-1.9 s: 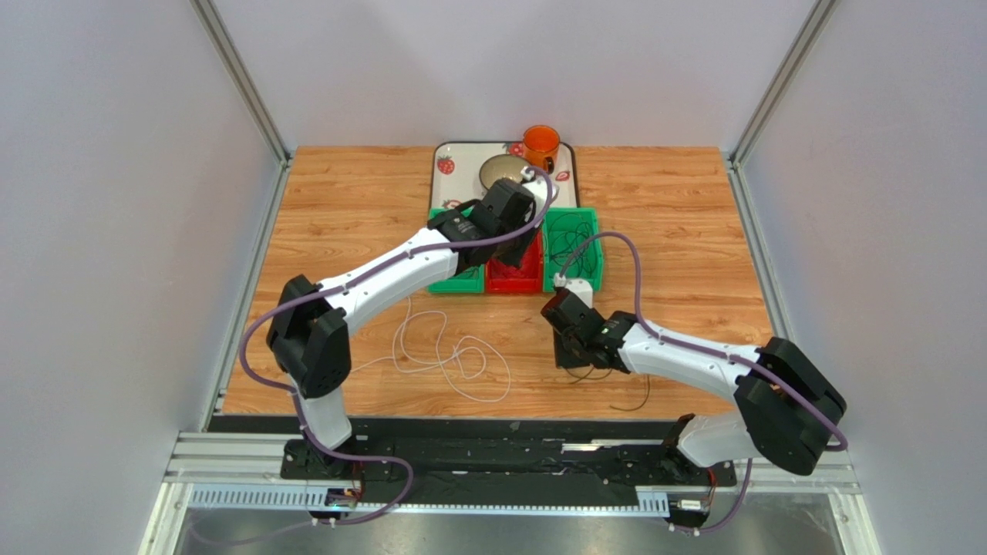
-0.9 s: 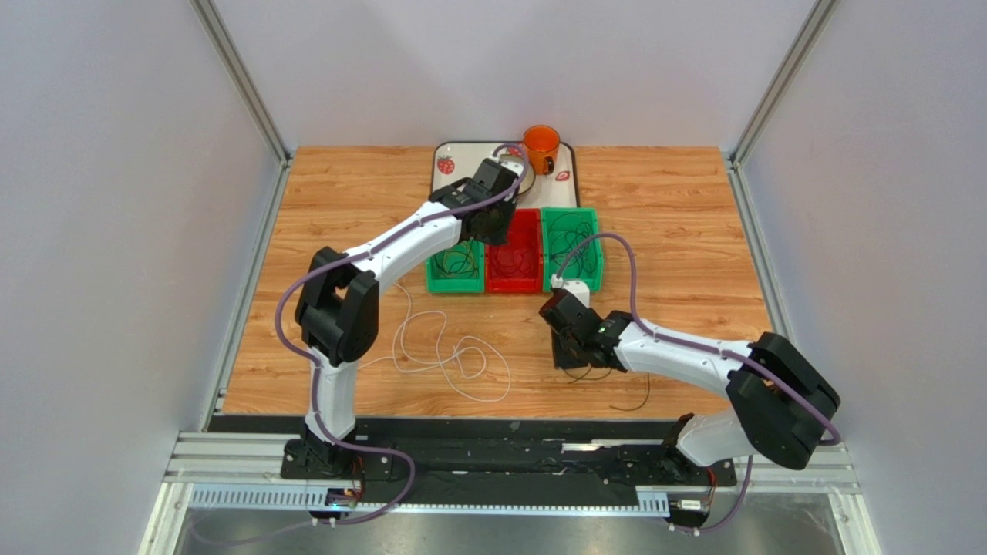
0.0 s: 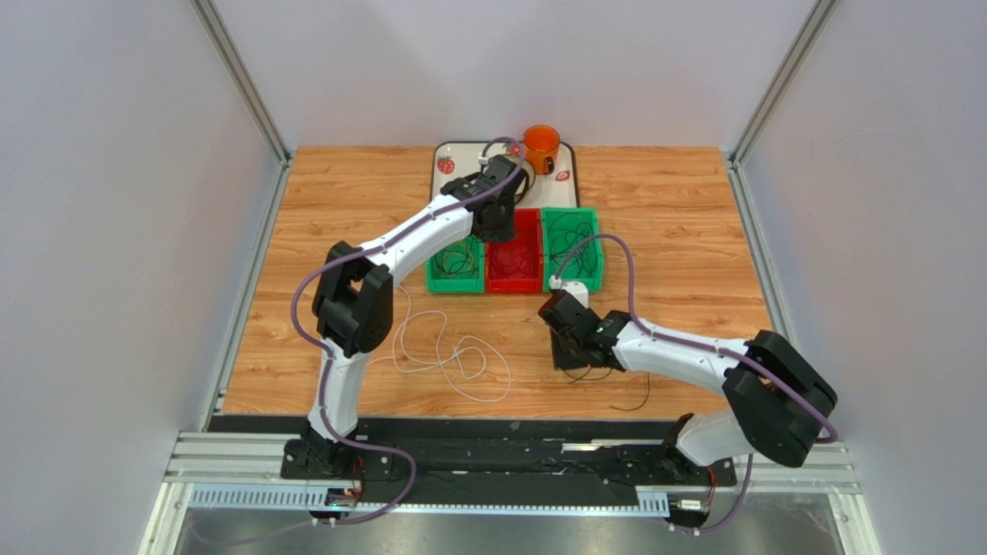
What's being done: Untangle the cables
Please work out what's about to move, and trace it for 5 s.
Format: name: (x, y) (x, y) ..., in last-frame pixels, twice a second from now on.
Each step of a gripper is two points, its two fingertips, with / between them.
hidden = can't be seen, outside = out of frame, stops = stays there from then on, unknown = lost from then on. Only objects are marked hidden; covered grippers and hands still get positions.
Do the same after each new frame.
dark brown cable: (611, 382) (611, 382) (579, 376) (563, 368) (568, 366) (572, 359) (570, 359) (560, 356) (570, 354) (582, 332) (581, 294)
robot's left gripper: (503, 240)/(503, 240) (488, 234)/(525, 236) (437, 218)/(481, 223) (362, 278)/(408, 289) (367, 288)/(411, 300) stops
robot's right gripper: (559, 360)/(559, 360) (559, 360)/(559, 360) (517, 342)/(517, 342) (535, 334)/(535, 334) (559, 356)/(566, 354) (576, 340)/(604, 345) (576, 363)/(602, 368) (580, 364)/(585, 365) (585, 363)/(585, 363) (604, 311)/(604, 311) (599, 270)/(599, 270)

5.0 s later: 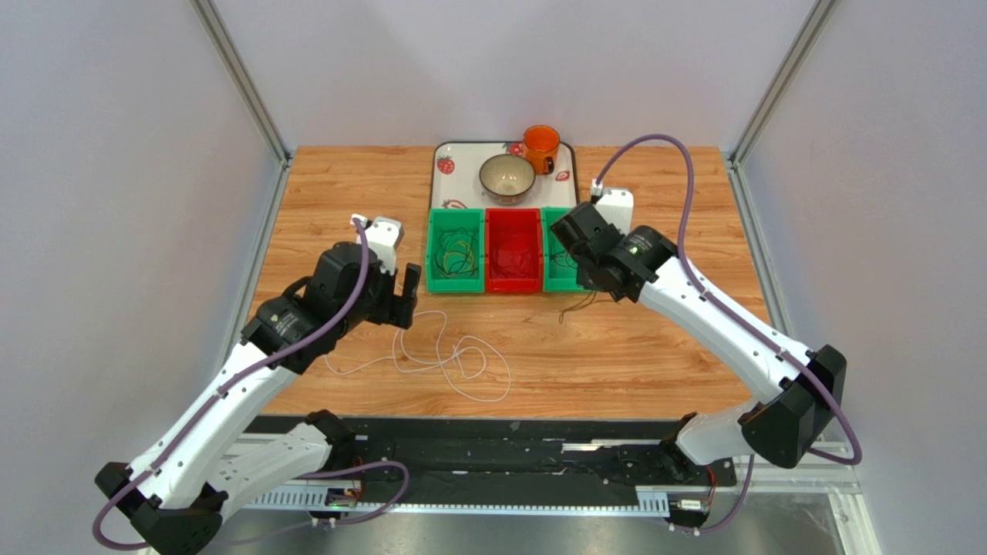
dark brown cable: (583, 296) (533, 252) (467, 224) (459, 247) (458, 254) stops
robot's right gripper: (600, 274)/(600, 274) (554, 225)/(554, 225) (498, 198)/(498, 198) (473, 209)/(473, 209) (482, 225)/(482, 225) (472, 235)/(472, 235) (457, 245)/(471, 239) (465, 233)/(482, 227) (499, 339)/(517, 331) (472, 368)/(487, 365) (474, 366)/(483, 364)

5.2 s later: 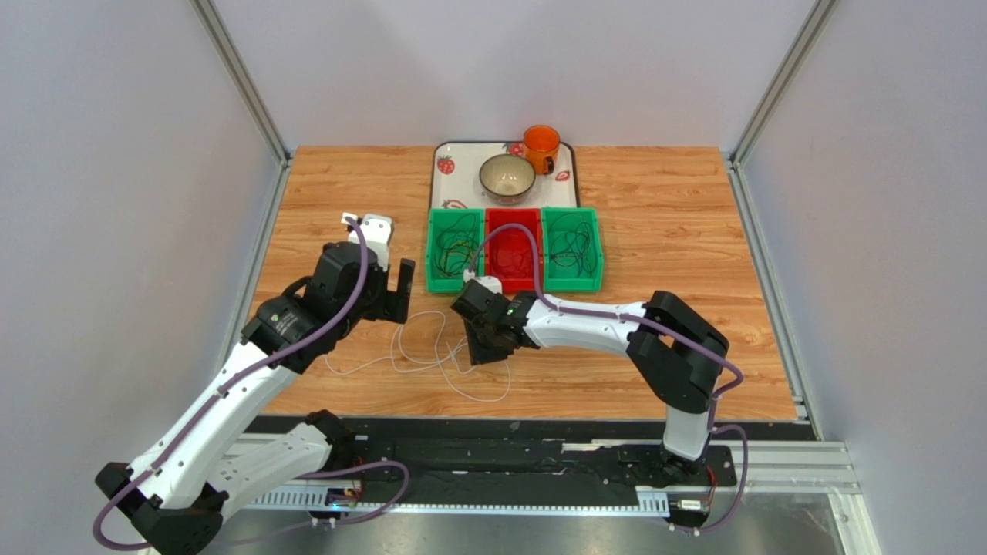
white cable: (456, 356) (456, 356) (462, 348) (504, 313) (542, 318) (551, 342) (563, 357) stops
robot's left gripper: (357, 284)/(405, 294) (357, 284)/(404, 294) (357, 284)/(405, 294) (374, 292)/(420, 301) (438, 330)/(477, 342) (392, 316)/(436, 315) (383, 316)/(426, 315) (335, 297)/(385, 303) (319, 303)/(370, 307) stops
robot's right gripper: (473, 361)/(481, 359) (474, 357)/(484, 356) (482, 334)/(482, 334) (555, 242)/(555, 242) (577, 272)/(577, 272) (570, 319)/(578, 318) (541, 342)/(564, 338) (526, 362)/(545, 354) (518, 356)/(528, 351) (523, 360)/(530, 358) (527, 360)/(527, 360)

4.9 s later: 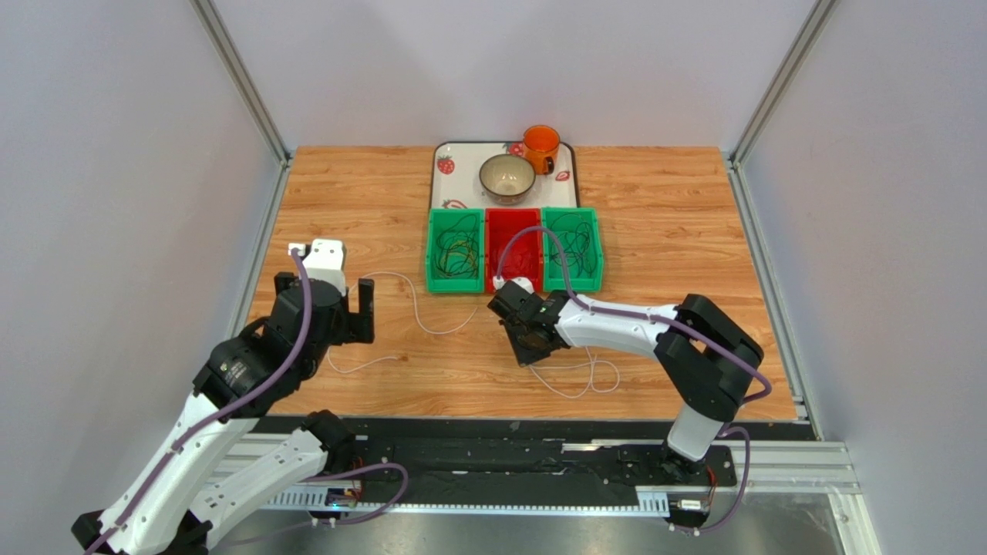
white cable: (566, 361) (558, 350) (564, 289) (578, 227) (581, 232) (577, 236) (576, 245) (574, 249) stops
robot's right gripper: (527, 360)/(527, 360) (531, 333)/(531, 333) (561, 247)/(561, 247) (591, 156)/(591, 156) (594, 136)/(594, 136) (578, 161)/(578, 161) (579, 208)/(579, 208) (581, 211)/(581, 211) (574, 207)/(574, 207) (570, 242)/(570, 242) (561, 264)/(562, 264)

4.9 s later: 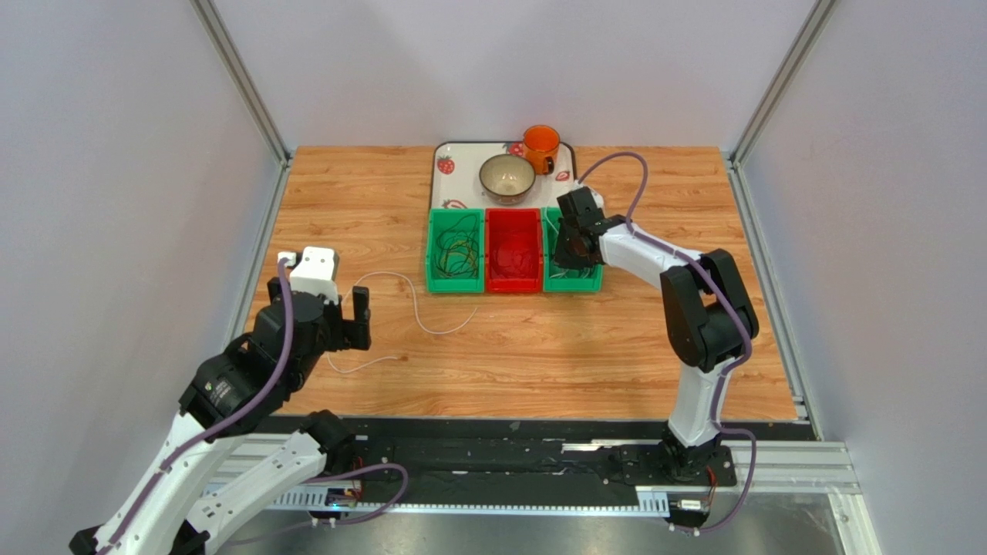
robot's right gripper: (561, 264)/(561, 264) (565, 249)/(576, 250) (607, 213)/(630, 222) (611, 213)/(631, 219) (613, 215)/(632, 217) (617, 220)/(621, 220) (611, 220)/(623, 221) (616, 224)/(617, 224) (614, 201)/(614, 201) (580, 212)/(580, 212) (578, 235)/(582, 236)

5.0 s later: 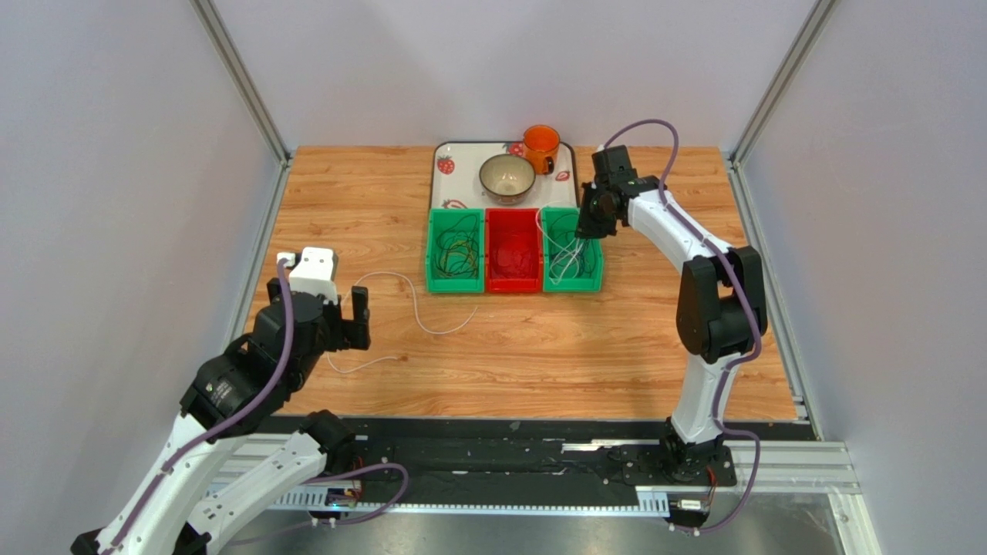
robot's left gripper: (317, 305)/(368, 311) (316, 305)/(368, 311) (316, 305)/(368, 311) (317, 305)/(368, 311) (316, 305)/(368, 311) (317, 305)/(368, 311) (316, 305)/(368, 311) (316, 305)/(368, 311) (316, 305)/(368, 311) (317, 304)/(369, 309) (339, 292)/(387, 285)
robot's right gripper: (578, 234)/(581, 235) (582, 230)/(593, 232) (599, 213)/(599, 213) (599, 252)/(599, 252) (595, 257)/(595, 257) (587, 251)/(587, 251) (578, 219)/(578, 219) (541, 195)/(541, 195) (562, 217)/(562, 217) (522, 199)/(535, 200) (523, 301)/(538, 300)

